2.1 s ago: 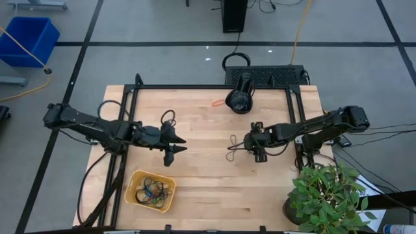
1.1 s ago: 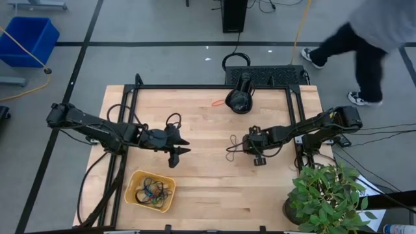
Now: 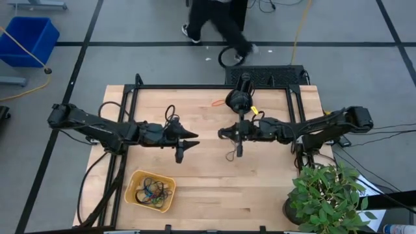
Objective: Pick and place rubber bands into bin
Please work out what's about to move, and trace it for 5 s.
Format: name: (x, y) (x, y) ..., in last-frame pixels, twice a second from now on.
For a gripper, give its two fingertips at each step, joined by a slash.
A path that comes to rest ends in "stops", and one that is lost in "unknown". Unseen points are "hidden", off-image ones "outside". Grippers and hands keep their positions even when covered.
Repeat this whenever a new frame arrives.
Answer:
black rubber band: (222, 135) (221, 140) (218, 142) (215, 141) (210, 143) (204, 146) (183, 147) hidden hidden hidden hidden
robot's left gripper: (199, 136)/(200, 142) (213, 140)/(214, 146) (220, 136)/(222, 141) (221, 140)/(221, 140) (221, 140)/(221, 140) (217, 140)/(217, 140) (194, 138)/(194, 138) (176, 152)/(176, 152) (157, 177)/(157, 177) (149, 190)/(149, 190) (148, 202)/(148, 202)
robot's right gripper: (219, 130)/(219, 130) (216, 132)/(216, 132) (216, 132)/(216, 132) (216, 133)/(216, 132) (216, 134)/(216, 131) (217, 138)/(218, 128) (224, 140)/(225, 130) (227, 139)/(228, 129) (230, 136)/(232, 127) stops

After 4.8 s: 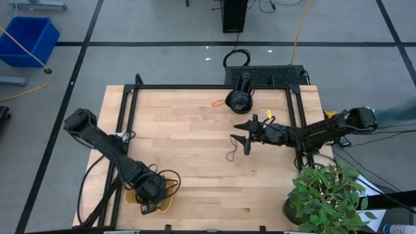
robot's left gripper: (148, 199)/(148, 199) (146, 207)/(146, 208) (152, 193)/(152, 194) (159, 185)/(159, 188) (156, 185)/(158, 192) (151, 188)/(153, 198) (171, 145)/(175, 155) (178, 129)/(181, 139) (186, 128)/(188, 137) stops
robot's right gripper: (230, 134)/(233, 125) (230, 134)/(233, 125) (230, 134)/(233, 125) (230, 134)/(233, 126) (230, 134)/(233, 126) (230, 134)/(233, 126) (229, 137)/(232, 129) (229, 140)/(232, 132) (235, 139)/(240, 133) (231, 149)/(234, 144) (232, 150)/(235, 145)

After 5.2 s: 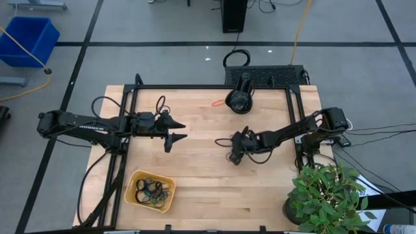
thin grey rubber band: (232, 148) (233, 150) (233, 153) (233, 155) (232, 156) (225, 143) (221, 146) (215, 148) (217, 147) stops
robot's left gripper: (186, 127)/(188, 135) (186, 127)/(188, 135) (186, 127)/(188, 135) (186, 127)/(188, 135) (186, 127)/(188, 135) (186, 127)/(188, 135) (189, 128)/(190, 136) (202, 129)/(205, 139) (219, 134)/(220, 144) (226, 138)/(227, 148) (226, 139)/(227, 143)
robot's right gripper: (236, 151)/(239, 147) (239, 158)/(240, 152) (245, 161)/(245, 155) (244, 159)/(244, 157) (242, 157)/(242, 157) (225, 141)/(225, 141) (220, 134)/(220, 134) (220, 137)/(220, 137) stops

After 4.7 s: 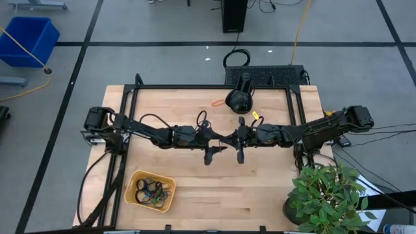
thin grey rubber band: (219, 146) (218, 145) (218, 149) (223, 148) (207, 146) hidden hidden hidden hidden hidden hidden
robot's left gripper: (226, 138)/(227, 147) (226, 140)/(226, 140) (226, 140)/(226, 140) (226, 140)/(226, 140) (213, 134)/(213, 134) (183, 157)/(183, 157) (162, 186)/(162, 186) (155, 196)/(155, 196) (154, 194)/(154, 194) (154, 193)/(154, 194) (152, 191)/(155, 197)
robot's right gripper: (220, 139)/(220, 139) (220, 139)/(220, 139) (220, 139)/(220, 138) (220, 145)/(221, 137) (232, 142)/(232, 133) (233, 138)/(235, 130) (236, 131)/(238, 123) stops

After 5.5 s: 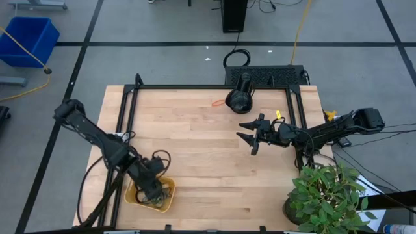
robot's left gripper: (158, 183)/(160, 189) (183, 166)/(184, 174) (193, 124)/(196, 130) (205, 103)/(209, 108) (217, 96)/(220, 102) (215, 94)/(218, 99) (215, 91)/(218, 97) (215, 94)/(219, 102) (217, 88)/(223, 99) (217, 89)/(224, 98) (216, 94)/(224, 102)

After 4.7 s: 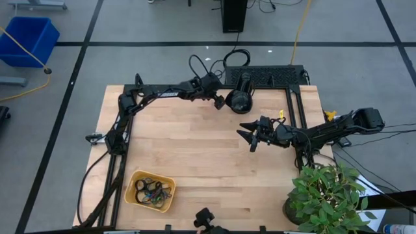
robot's left gripper: (215, 89)/(223, 98) (216, 95)/(224, 103) (212, 100)/(220, 106) (215, 99)/(221, 107) (203, 100)/(210, 110) (189, 117)/(192, 128) (169, 117)/(169, 129) (168, 120)/(168, 132) stops
robot's right gripper: (237, 129)/(239, 123) (237, 128)/(240, 123) (237, 128)/(240, 123) (237, 128)/(240, 123) (237, 129)/(240, 123) (235, 131)/(237, 123) (228, 128)/(231, 119) (215, 124)/(217, 115) (208, 129)/(210, 121) (209, 125)/(212, 118) (210, 127)/(213, 119)

